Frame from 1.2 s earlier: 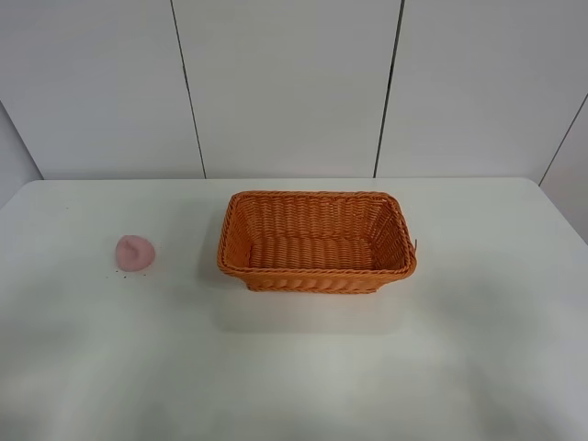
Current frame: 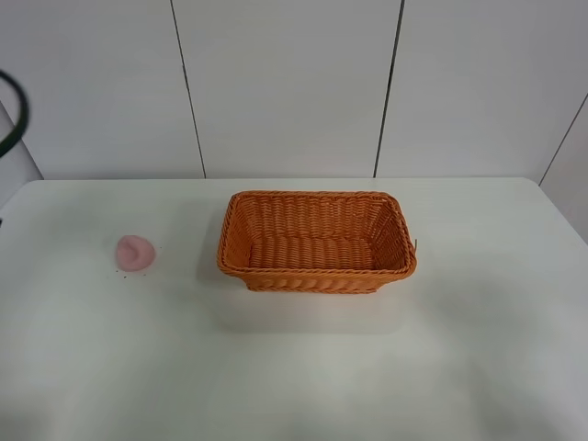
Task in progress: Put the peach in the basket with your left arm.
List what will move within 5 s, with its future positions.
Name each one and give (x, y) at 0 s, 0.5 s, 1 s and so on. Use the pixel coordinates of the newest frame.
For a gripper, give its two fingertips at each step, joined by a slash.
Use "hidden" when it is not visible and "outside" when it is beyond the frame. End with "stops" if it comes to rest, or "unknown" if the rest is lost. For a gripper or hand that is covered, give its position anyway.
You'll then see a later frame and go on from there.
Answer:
pink peach: (135, 253) (135, 253) (135, 253) (135, 253) (135, 253) (134, 251) (161, 231) (194, 206) (228, 181) (290, 225) (299, 253)
black gripper: outside outside (101, 234)/(146, 237) (106, 239)/(150, 241) (113, 249)/(155, 250) (126, 250)/(139, 252) (155, 229)/(162, 232) (188, 203)/(195, 207) (221, 177)/(228, 182) (285, 222)/(291, 227) (286, 239)/(311, 252)

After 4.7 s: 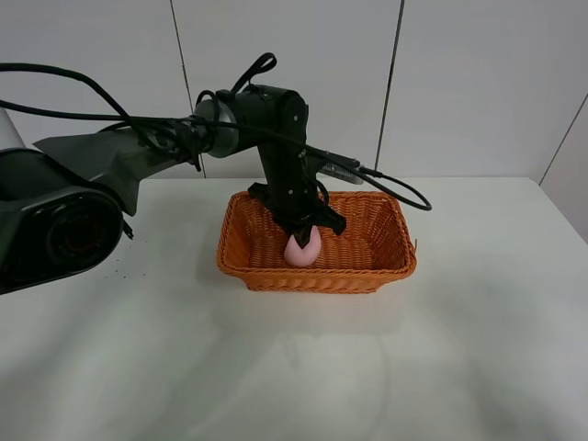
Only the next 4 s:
pink peach: (302, 246) (296, 257) stops
black gripper: (299, 243)/(304, 248) (275, 233)/(315, 253) (235, 180)/(277, 196) (150, 170)/(193, 176) (94, 175)/(140, 176) (43, 222)/(95, 221) (0, 265)/(53, 263) outside outside

